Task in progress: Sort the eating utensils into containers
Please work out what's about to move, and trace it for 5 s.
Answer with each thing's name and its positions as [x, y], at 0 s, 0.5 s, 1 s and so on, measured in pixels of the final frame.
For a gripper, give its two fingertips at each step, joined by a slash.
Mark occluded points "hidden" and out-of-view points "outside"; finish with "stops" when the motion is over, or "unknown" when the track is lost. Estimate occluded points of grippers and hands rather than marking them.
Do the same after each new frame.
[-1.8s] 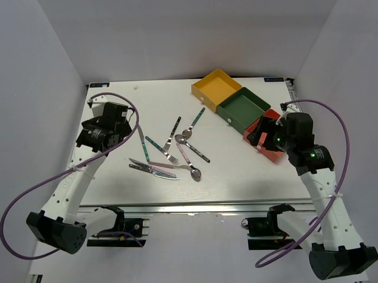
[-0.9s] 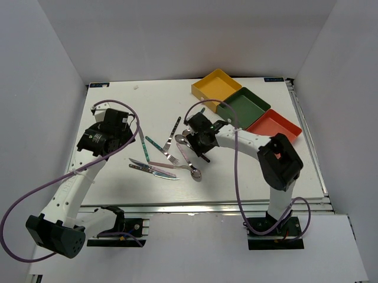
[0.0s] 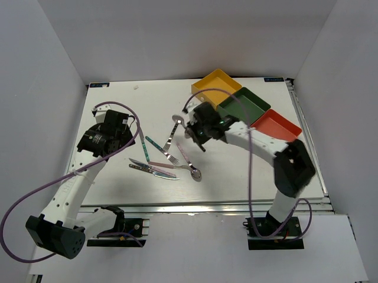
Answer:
black-handled spoon: [189, 133] [262, 113] [274, 122] [273, 135] [272, 136] [272, 136] [272, 136] hidden [272, 136] stops
green-handled spoon: [196, 121] [196, 121] [196, 121] [196, 121] [196, 121] [196, 121] [201, 133] [211, 135] [221, 132] [258, 117] [275, 124]
robot's left gripper: [104, 149]/[125, 141] [107, 148]/[128, 140] [113, 148]/[133, 141] [113, 149]/[133, 141] [141, 127]/[161, 124] [184, 122]/[198, 124] [199, 123]/[200, 124] [199, 138]/[200, 138] [215, 134]/[216, 134] [211, 133]/[225, 130] [167, 137]/[188, 136]
robot's right gripper: [196, 139]/[197, 139] [262, 119]/[264, 119] [281, 133]/[282, 133] [274, 133]/[287, 134] [259, 118]/[278, 124] [263, 141]/[281, 149] [262, 140]/[281, 146] [239, 130]/[255, 137] [217, 121]/[229, 129] [221, 119]/[221, 119] [272, 103]/[273, 103]

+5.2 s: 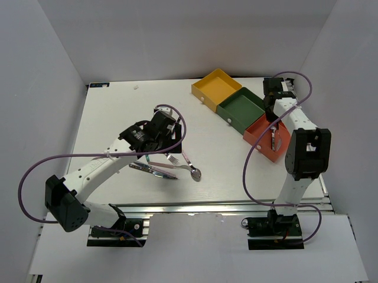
pink-handled spoon: [189, 162] [189, 162] [189, 161] [189, 159] [197, 154] [261, 122] [278, 121] [278, 131] stops
robot's left gripper: [158, 148]/[179, 148] [158, 147]/[179, 148] [132, 132]/[154, 125] [127, 137]/[148, 129] [126, 139]/[148, 132] [129, 139]/[151, 132] [140, 143]/[162, 140] [143, 143]/[165, 141] [134, 143]/[155, 137] [118, 141]/[139, 130] [116, 144]/[137, 134]
robot's right gripper: [278, 122]/[280, 121] [265, 114]/[280, 112] [187, 145]/[199, 140] [182, 157]/[187, 155] [194, 146]/[196, 146] [269, 109]/[270, 109] [280, 116]/[282, 116] [273, 118]/[283, 118] [212, 123]/[228, 115] [155, 159]/[163, 149] [151, 149]/[160, 141]

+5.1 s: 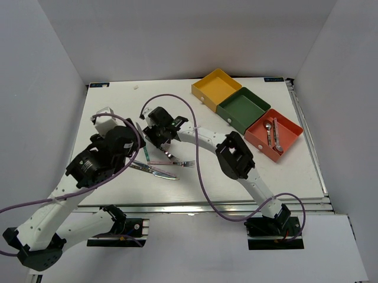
green-handled fork: [162, 149] [162, 149] [167, 125] [240, 85] [247, 96] [243, 110] [243, 110] hidden hidden [243, 110] [243, 110]
black-handled fork: [172, 134] [172, 134] [172, 134] [172, 134] [172, 134] [172, 132] [171, 130] [174, 136] [189, 132] [210, 123] [253, 99]
robot's left gripper: [117, 144]/[138, 134] [120, 143]/[141, 134] [121, 143]/[142, 134] [134, 147]/[155, 141] [150, 142]/[171, 140] [165, 129]/[179, 131] [173, 129]/[173, 129] [179, 134]/[179, 134] [193, 130]/[194, 130] [177, 126]/[194, 122] [153, 144]/[172, 142]
robot's right gripper: [154, 144]/[161, 137] [157, 147]/[157, 147] [170, 114]/[170, 114] [242, 89]/[243, 89] [242, 97]/[258, 99] [237, 93]/[255, 96] [224, 116]/[242, 117] [202, 115]/[214, 121] [189, 112]/[198, 118] [210, 104]/[211, 104] [253, 93]/[254, 93]

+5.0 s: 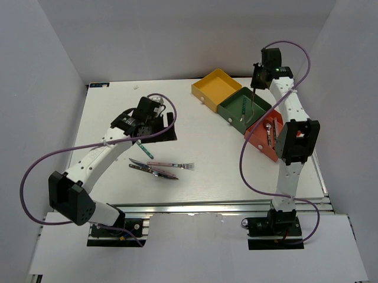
black-handled fork: [253, 98] [253, 103] [253, 100] [247, 106] [247, 109] stops
pink-handled fork: [171, 165] [171, 165] [171, 165] [171, 165] [171, 165] [171, 165] [171, 165] [172, 164] [190, 150] [225, 103] [245, 103]
robot's left gripper: [156, 140]/[176, 138] [151, 148]/[171, 147] [152, 150]/[171, 148] [152, 151]/[172, 149] [137, 148]/[158, 143] [111, 149]/[130, 136] [112, 156]/[132, 145] [115, 155]/[135, 144] [116, 155]/[136, 145] [124, 156]/[144, 148] [128, 157]/[148, 150]
robot's right gripper: [252, 86]/[253, 87] [252, 96]/[253, 96] [253, 89]/[254, 89] [247, 86]/[258, 88] [215, 105]/[232, 102] [165, 158]/[172, 150] [166, 164]/[170, 157] [172, 163]/[173, 161] [192, 152]/[193, 152] [236, 89]/[236, 89] [245, 104]/[248, 105]

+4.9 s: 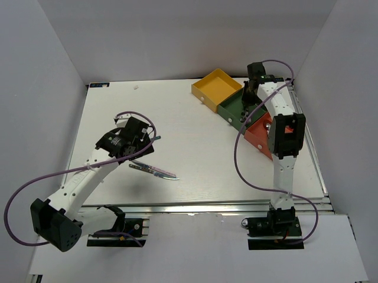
pink-handled fork: [245, 102] [242, 108] [240, 111] hidden hidden hidden hidden [240, 111] stops
green-handled knife: [142, 143] [142, 143] [142, 143] [142, 143] [142, 143] [149, 127] [183, 88] [208, 68] [214, 69] [216, 73] [217, 85]
robot's left gripper: [127, 157]/[147, 150] [130, 157]/[150, 150] [130, 165]/[147, 155] [138, 145]/[148, 134] [146, 145]/[152, 137] [150, 138]/[150, 138] [181, 106]/[181, 106] [210, 85]/[210, 85] [216, 82]/[216, 82] [215, 86]/[221, 83] [199, 84]/[214, 78]
robot's right gripper: [245, 104]/[246, 105] [243, 102]/[252, 103] [213, 121]/[223, 119] [214, 132]/[231, 132] [215, 136]/[232, 136] [211, 128]/[227, 130] [223, 123]/[238, 129] [230, 131]/[245, 139] stops

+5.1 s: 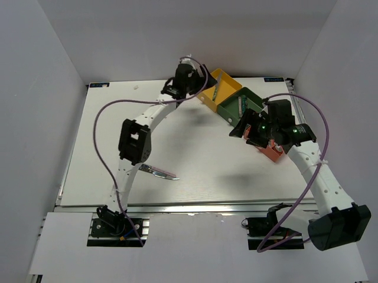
pink-handled knife: [152, 167] [152, 167] [152, 167] [152, 167] [152, 167] [160, 158] [188, 123] [222, 81] [218, 88] [218, 85] [217, 90]
robot's left gripper: [201, 87]/[215, 81] [128, 111]/[145, 98] [88, 159]/[104, 141] [92, 165]/[110, 149] [96, 166]/[114, 152] [98, 168]/[116, 154] [107, 178]/[126, 167] [121, 172]/[139, 163] [124, 169]/[143, 161] [125, 169]/[144, 161] [128, 173]/[145, 166]
robot's right gripper: [231, 134]/[246, 141] [193, 155]/[208, 149] [164, 170]/[168, 165] [163, 173]/[166, 168] [163, 170]/[166, 167] [166, 165]/[166, 165] [201, 113]/[202, 113] [222, 98]/[223, 99] [218, 94]/[219, 94] [214, 87]/[225, 91] [217, 88]/[233, 91]

